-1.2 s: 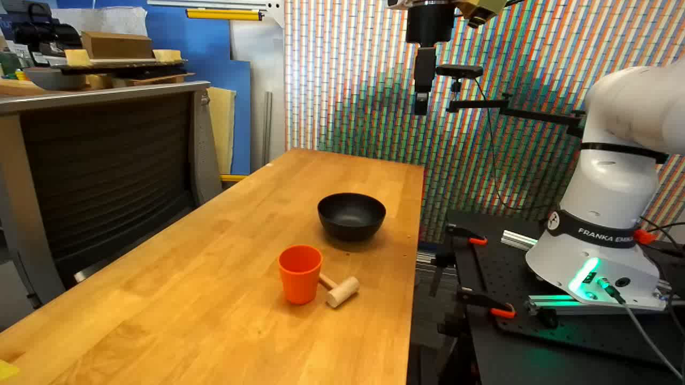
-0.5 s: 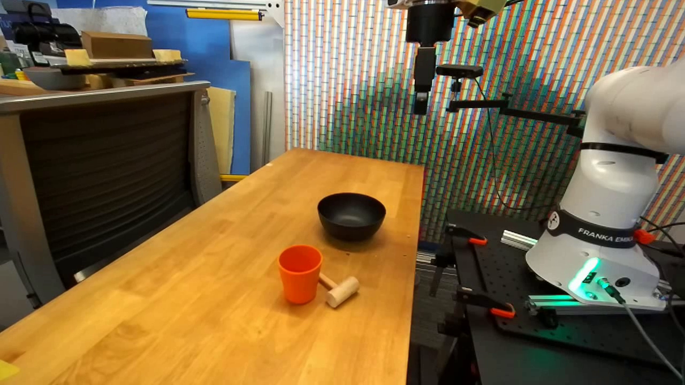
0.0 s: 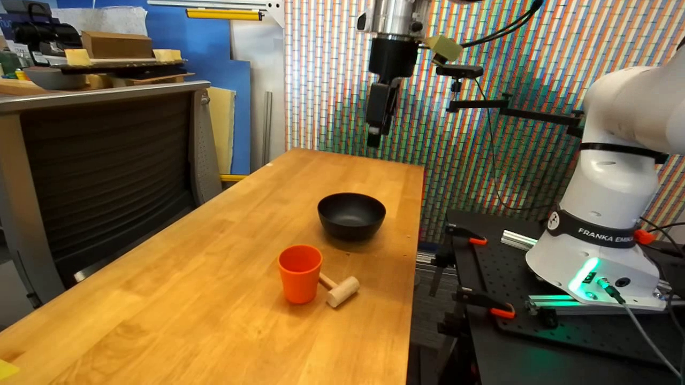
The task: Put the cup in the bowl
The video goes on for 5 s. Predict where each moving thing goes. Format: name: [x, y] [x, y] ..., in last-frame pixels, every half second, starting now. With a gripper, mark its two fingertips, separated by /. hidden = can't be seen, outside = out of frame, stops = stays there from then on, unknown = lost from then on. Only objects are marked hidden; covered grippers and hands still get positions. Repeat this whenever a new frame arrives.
orange plastic cup: [300, 274] [300, 274] [299, 273] [302, 265] [325, 236] [347, 208] [362, 191] [356, 204] [350, 216] [354, 215] [356, 215]
gripper: [382, 135]/[373, 148] [347, 198]/[334, 221] [316, 227]/[301, 255] [315, 258]/[308, 271] [329, 262]/[329, 264] [340, 170]/[339, 170] [377, 198]/[376, 199] [365, 223]/[363, 224] [356, 213]/[347, 222] [352, 185]/[339, 203] [367, 126]/[359, 138]

